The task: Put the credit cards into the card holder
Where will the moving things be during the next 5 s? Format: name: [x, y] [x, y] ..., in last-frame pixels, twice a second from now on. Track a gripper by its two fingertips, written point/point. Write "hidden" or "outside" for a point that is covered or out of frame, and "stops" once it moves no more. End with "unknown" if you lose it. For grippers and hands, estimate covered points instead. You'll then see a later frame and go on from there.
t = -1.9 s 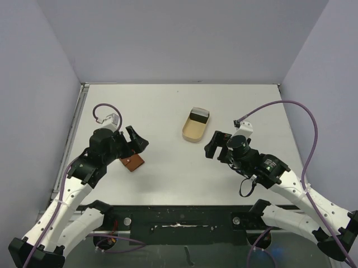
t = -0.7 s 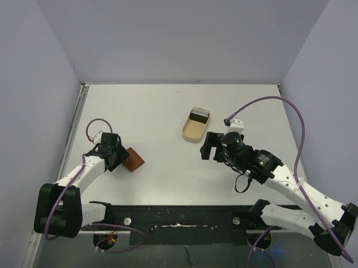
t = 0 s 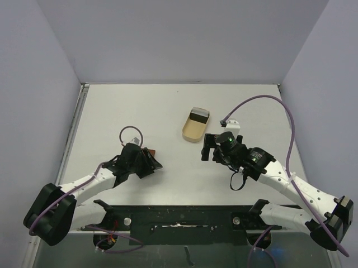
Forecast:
brown leather card holder: [144, 156] [144, 156] [151, 156] [158, 155] [159, 155] [165, 154] [169, 154] [171, 153] [175, 154] [177, 168] [179, 171]
robot's left gripper: [154, 170]/[161, 166] [129, 151]/[137, 146] [146, 161]/[150, 159] [160, 163]/[165, 161] [144, 150]/[154, 149] [156, 161]/[162, 160] [160, 159]/[166, 158] [161, 156]/[166, 155] [168, 154]/[168, 154] [170, 167]/[170, 167] [171, 170]/[171, 170]
robot's right gripper: [203, 152]/[223, 153] [203, 151]/[223, 153] [205, 150]/[225, 153] [206, 151]/[225, 156] [204, 151]/[223, 155] [205, 152]/[225, 156] [205, 152]/[224, 156] [204, 153]/[223, 157] [203, 154]/[220, 158] [194, 158]/[199, 159] [180, 167]/[185, 168]

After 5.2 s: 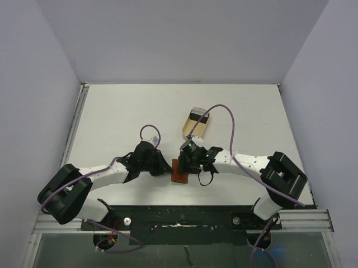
brown leather card holder: [180, 171] [179, 171] [179, 171] [179, 171] [179, 171] [179, 170] [171, 170] [171, 170] [173, 170] [176, 170] [178, 169]
robot's left gripper: [173, 171]/[173, 171] [172, 171]/[172, 171] [172, 171]/[172, 171] [173, 171]/[173, 171] [170, 172]/[171, 172] [154, 157]/[161, 154] [154, 162]/[162, 159] [155, 168]/[162, 165] [158, 172]/[164, 169] [161, 171]/[166, 168] [167, 170]/[169, 169]
robot's right gripper: [178, 170]/[183, 171] [179, 171]/[183, 171] [182, 171]/[182, 171] [185, 170]/[185, 170] [193, 170]/[193, 170] [183, 162]/[183, 162] [177, 160]/[177, 160] [190, 164]/[190, 164] [196, 165]/[196, 165] [201, 169]/[201, 169] [201, 170]/[201, 170]

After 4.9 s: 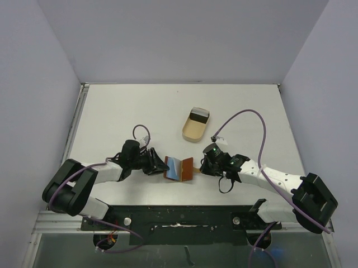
robot's left gripper: [166, 170]/[169, 168] [168, 168]/[168, 168] [166, 171]/[166, 171] [167, 171]/[167, 171] [166, 171]/[166, 171] [166, 172]/[166, 172] [166, 171]/[166, 171] [166, 170]/[166, 170] [166, 169]/[166, 169] [161, 171]/[163, 171] [159, 171]/[160, 171]
robot's right gripper: [201, 170]/[201, 170] [198, 166]/[203, 167] [181, 158]/[189, 160] [171, 161]/[181, 162] [168, 166]/[178, 167] [173, 167]/[182, 168] [192, 167]/[201, 168] [174, 161]/[182, 162] [179, 169]/[185, 170] [181, 170]/[188, 171] [182, 170]/[188, 171]

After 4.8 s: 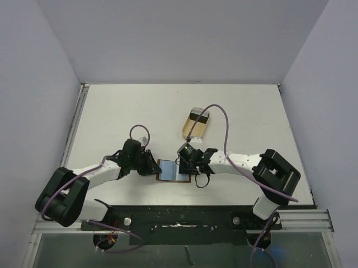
robot's right gripper: [182, 170]/[188, 171] [181, 171]/[188, 171] [180, 148]/[190, 146] [199, 116]/[209, 112] [197, 117]/[205, 109] [200, 115]/[206, 108] [202, 113]/[205, 110] stops

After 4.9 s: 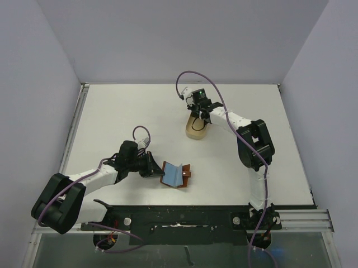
black credit card: hidden hidden hidden [185, 146] [176, 155] [176, 162] [179, 167] [181, 168] [178, 166] [178, 168] [181, 165]
robot's right gripper: [203, 111]/[204, 109] [201, 112]/[201, 112] [195, 114]/[195, 114] [186, 142]/[186, 142] [178, 154]/[178, 154] [176, 160]/[176, 160] [181, 168]/[181, 168] [184, 168]/[184, 168] [179, 166]/[179, 166] [179, 167]/[179, 167] [184, 166]/[184, 166]

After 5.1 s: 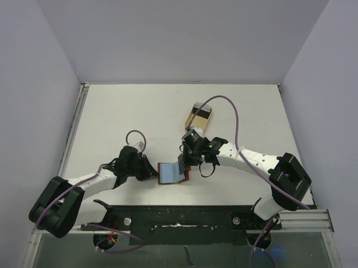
black credit card: [181, 164] [167, 165] [177, 171] [180, 171] stops
robot's right gripper: [182, 164]/[182, 164] [167, 162]/[167, 162] [178, 170]/[178, 170] [181, 171]/[181, 171] [180, 171]/[180, 171] [180, 171]/[180, 171] [179, 171]/[179, 171] [182, 172]/[182, 172] stops

